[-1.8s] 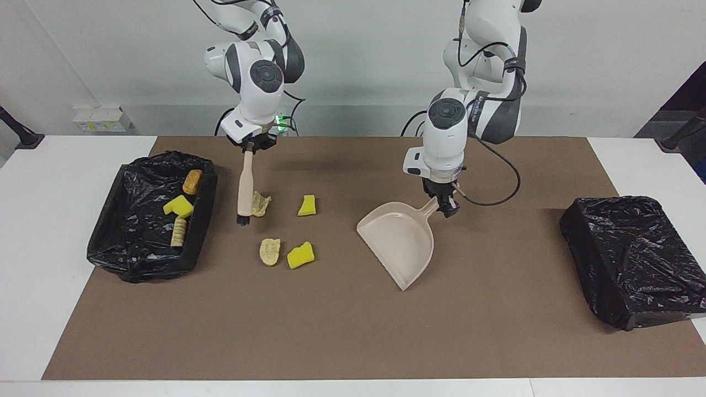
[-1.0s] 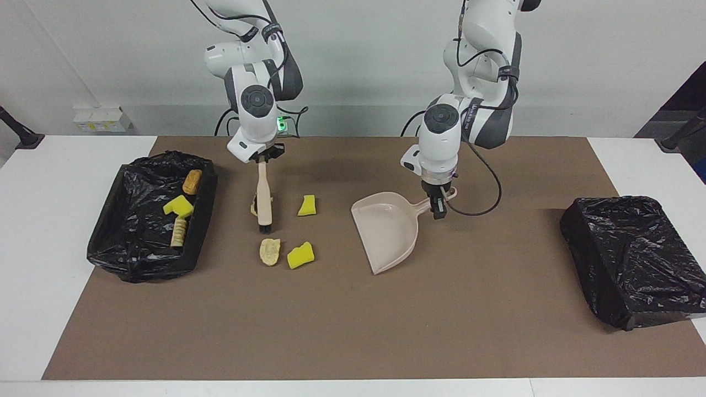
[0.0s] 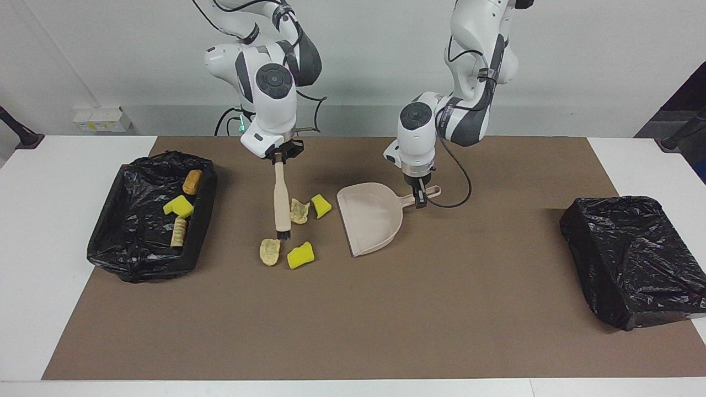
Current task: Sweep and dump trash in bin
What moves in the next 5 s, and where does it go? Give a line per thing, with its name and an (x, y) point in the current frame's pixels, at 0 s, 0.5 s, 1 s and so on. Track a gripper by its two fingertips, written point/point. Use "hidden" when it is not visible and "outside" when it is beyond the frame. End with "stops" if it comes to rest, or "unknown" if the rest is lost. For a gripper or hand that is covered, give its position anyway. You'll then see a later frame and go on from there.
beige hand brush: (281, 198) (262, 217) (265, 229) (257, 234) (291, 236) (332, 212) (315, 200) (288, 187) (272, 191) (299, 188) (342, 177)
beige dustpan: (374, 216) (374, 216) (372, 215) (372, 214) (369, 200) (366, 197) (368, 200) stops
small yellow sponge piece: (321, 205) (321, 205) (321, 205) (321, 205) (321, 205) (326, 199) (329, 197) (333, 194) (333, 194) (342, 193) (360, 191)
large yellow sponge piece: (300, 255) (300, 255) (300, 255) (300, 255) (321, 252) (364, 243) (373, 246) (379, 251) stops
pale bread piece: (299, 211) (299, 211) (299, 211) (299, 211) (299, 211) (300, 208) (300, 207) (300, 207) (300, 207) (321, 208) (359, 210)
oval bread piece: (269, 251) (269, 251) (269, 251) (270, 251) (307, 235) (350, 212) (358, 210) (363, 210) (363, 210) (368, 210) (377, 210)
robot's left gripper: (416, 196)/(419, 207) (412, 194)/(418, 206) (408, 194)/(414, 203) (410, 195)/(413, 202) (406, 187)/(408, 195) (403, 182)/(406, 190) stops
robot's right gripper: (275, 162)/(284, 162) (253, 188)/(261, 187) (251, 193)/(260, 192) (238, 200)/(247, 199) (270, 204)/(278, 202) (315, 181)/(322, 178) (327, 162)/(334, 159) (276, 153)/(284, 151) (266, 160)/(274, 159) (315, 154)/(322, 152) (335, 145)/(343, 142)

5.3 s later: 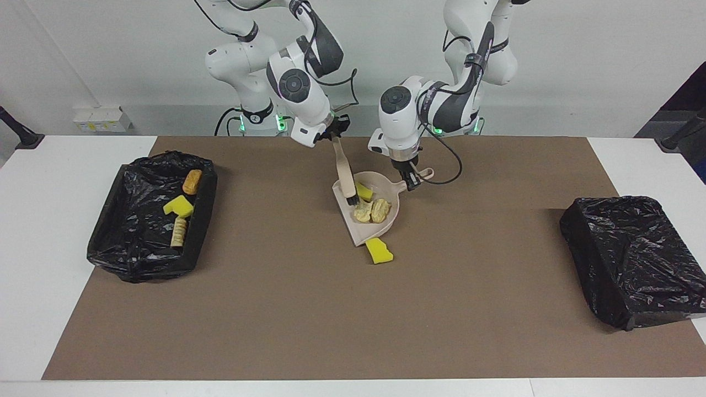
beige hand brush: (344, 171) (330, 177) (332, 185) (332, 194) (332, 202) (336, 207) (359, 224) (389, 216) (394, 199) (380, 190) (285, 182)
beige dustpan: (371, 203) (384, 200) (410, 211) (457, 240) (447, 253) (436, 250) (430, 247) (431, 246) (433, 244) (432, 242) (502, 238)
small yellow sponge piece: (362, 191) (374, 187) (400, 197) (444, 224) (437, 237) (427, 233) (421, 230) (421, 229) (423, 227) (424, 226) (491, 221)
large yellow sponge piece: (379, 251) (379, 251) (379, 251) (379, 251) (379, 251) (379, 251) (387, 251) (409, 249) (409, 247) (406, 244) (479, 239)
pale bread piece: (362, 211) (375, 206) (403, 217) (451, 246) (437, 259) (425, 255) (421, 252) (428, 255) (430, 254) (429, 254) (505, 250)
oval bread piece: (379, 210) (393, 207) (422, 217) (469, 245) (458, 260) (445, 257) (440, 255) (444, 257) (445, 256) (445, 256) (522, 253)
robot's left gripper: (409, 183)/(413, 190) (431, 181)/(436, 188) (482, 201)/(490, 208) (502, 225)/(509, 233) (485, 232)/(490, 240) (473, 229)/(478, 238) (472, 228)/(476, 237) (473, 228)/(477, 237) (475, 231)/(478, 240) (494, 232)/(498, 241) (563, 225)/(571, 234)
robot's right gripper: (320, 136)/(328, 134) (304, 155)/(311, 151) (306, 164)/(314, 160) (303, 166)/(310, 162) (310, 172)/(317, 168) (321, 186)/(329, 184) (356, 192)/(364, 190) (390, 180)/(398, 178) (376, 155)/(384, 152) (313, 156)/(322, 155) (280, 139)/(289, 139)

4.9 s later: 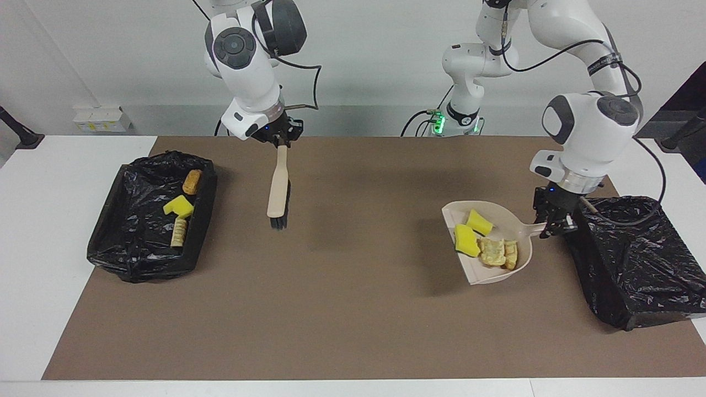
beige hand brush: (279, 185) (304, 174) (345, 165) (360, 168) (361, 172) (359, 177) stops
beige dustpan: (491, 239) (539, 235) (607, 229) (664, 235) (680, 238) (689, 235) (700, 232) (642, 233) (578, 240) (479, 261) (440, 268)
small yellow sponge piece: (480, 223) (524, 217) (591, 210) (654, 214) (674, 216) (652, 218) (627, 220) hidden (631, 230) stops
large yellow sponge piece: (467, 240) (517, 235) (587, 226) (642, 230) (655, 233) (602, 226) (595, 225) hidden hidden (595, 225) (595, 225)
pale bread piece: (492, 251) (545, 247) (619, 240) (675, 245) (689, 248) (633, 256) (624, 251) hidden (623, 250) stops
oval bread piece: (510, 255) (563, 249) (637, 241) (691, 245) (704, 248) (663, 246) (618, 257) hidden (612, 258) stops
robot's left gripper: (544, 227)/(550, 236) (627, 210)/(637, 219) (700, 208)/outside outside outside outside outside outside (626, 226)/(631, 238) (510, 230)/(518, 239) (431, 220)/(441, 225)
robot's right gripper: (278, 144)/(287, 144) (332, 130)/(340, 129) (356, 133)/(364, 133) (352, 137)/(359, 137) (355, 148)/(362, 148) (353, 151)/(361, 150) (339, 158)/(363, 157) (311, 185)/(340, 184) (258, 204)/(291, 205) (211, 185)/(247, 188) (168, 143)/(209, 145)

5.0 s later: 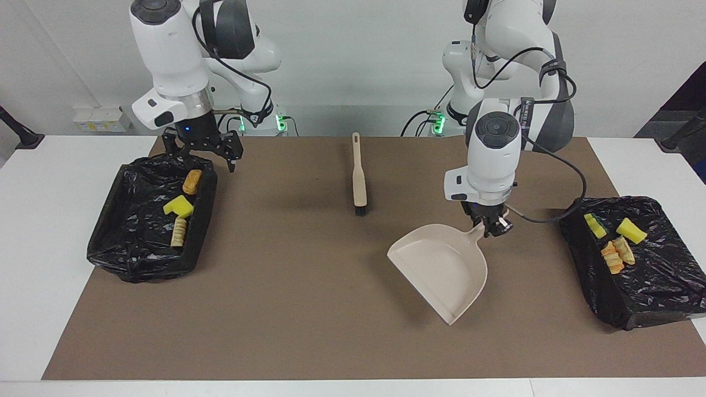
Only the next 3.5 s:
beige dustpan: (443, 268) (405, 268) (375, 268) stops
robot's left gripper: (438, 221)/(448, 227) (385, 218)/(396, 220) (365, 227)/(375, 226) (358, 227)/(374, 226) (379, 229)/(411, 228) (461, 221)/(496, 224) (547, 193)/(587, 198) (577, 169)/(619, 172)
robot's right gripper: (172, 146)/(213, 149) (156, 124)/(197, 127) stops

